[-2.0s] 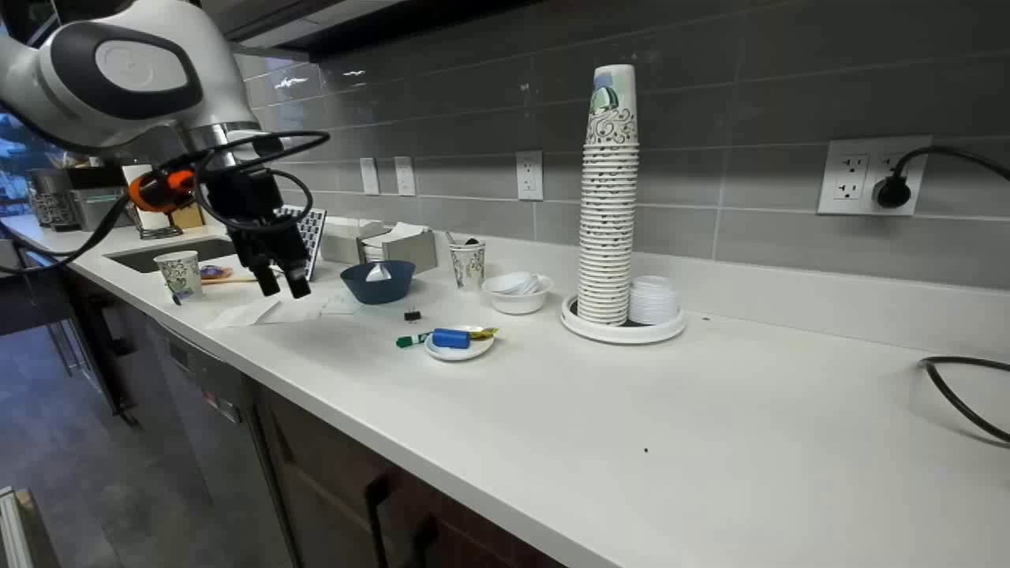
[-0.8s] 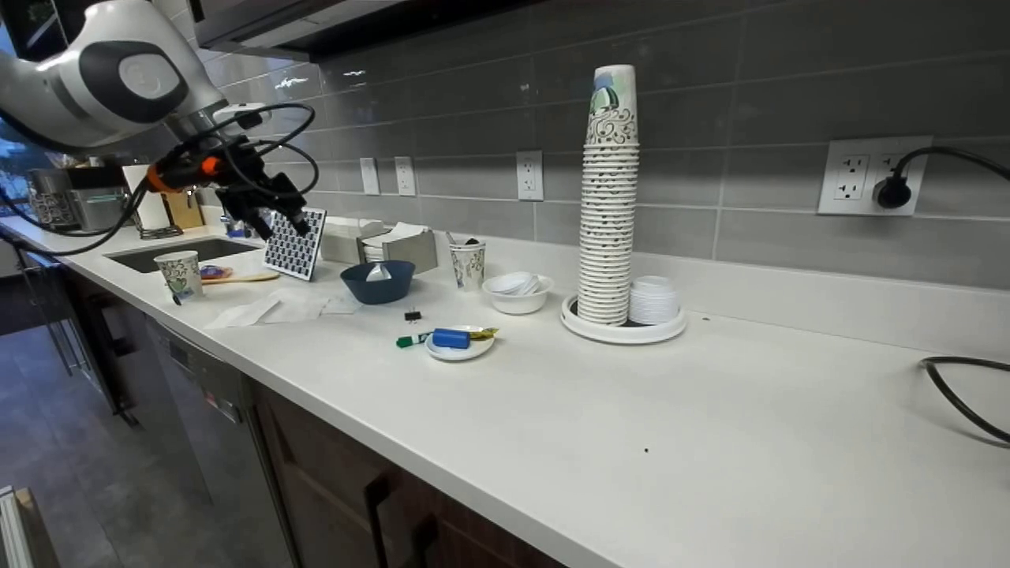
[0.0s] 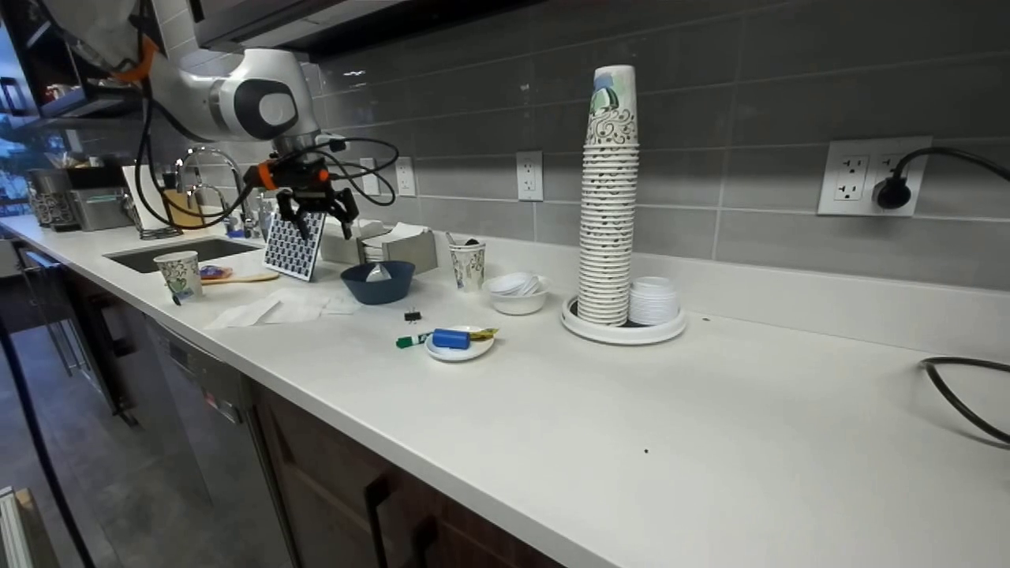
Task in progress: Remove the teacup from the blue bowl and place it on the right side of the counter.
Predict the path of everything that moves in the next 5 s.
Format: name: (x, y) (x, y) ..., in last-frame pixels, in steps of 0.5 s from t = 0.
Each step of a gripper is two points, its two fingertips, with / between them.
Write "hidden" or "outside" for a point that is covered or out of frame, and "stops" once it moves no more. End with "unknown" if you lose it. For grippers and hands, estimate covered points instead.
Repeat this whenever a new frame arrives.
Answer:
gripper: (348, 238)/(309, 238) (348, 242)/(310, 241) (372, 262)/(336, 258) (386, 274)/(353, 268) (385, 282)/(361, 277) (373, 268)/(368, 266) (373, 260)/(372, 260) (391, 260)/(378, 256) (398, 279)/(368, 271) (382, 275)/(350, 262) (390, 271)/(359, 260)

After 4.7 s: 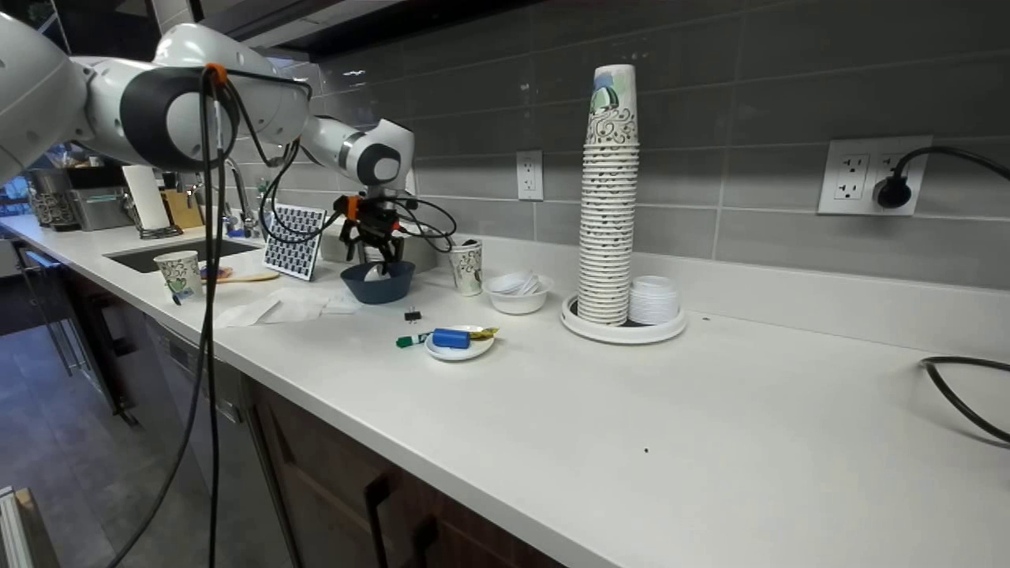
white teacup: (376, 281) (377, 279) (377, 279) (377, 279) (376, 279) (380, 276) (385, 270) (402, 233) (412, 220) (409, 238) (427, 261)
gripper: (383, 275)/(352, 262) (398, 266)/(366, 256) (397, 267)/(365, 259) (390, 279)/(365, 273) (384, 281)/(361, 275) (375, 281)/(367, 279) (377, 275)/(374, 274) (394, 232)/(390, 231) (415, 218)/(411, 219) (401, 247)/(398, 247) (407, 262)/(404, 262)

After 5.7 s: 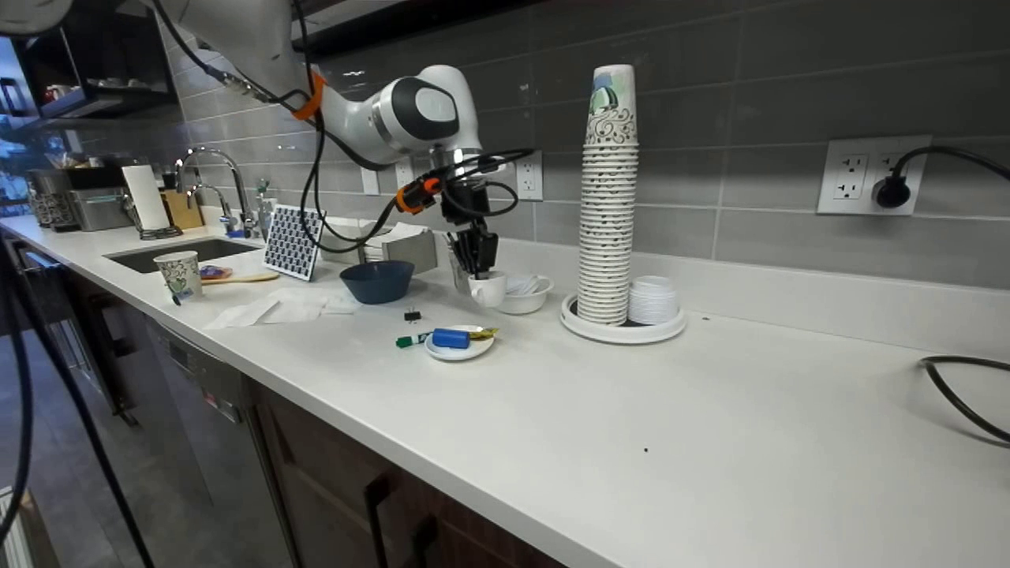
white teacup: (488, 289) (509, 309) (531, 330) (552, 350) (573, 365) (593, 381) (605, 391) (608, 398) stops
gripper: (485, 294)/(483, 294) (492, 304)/(490, 304) (501, 320)/(499, 319) (548, 353)/(548, 350) (625, 348)/(625, 345) (620, 378)/(621, 375) (609, 394)/(610, 391) (608, 403)/(609, 400) (613, 402)/(617, 393) (606, 354)/(612, 340) (641, 317)/(614, 297)

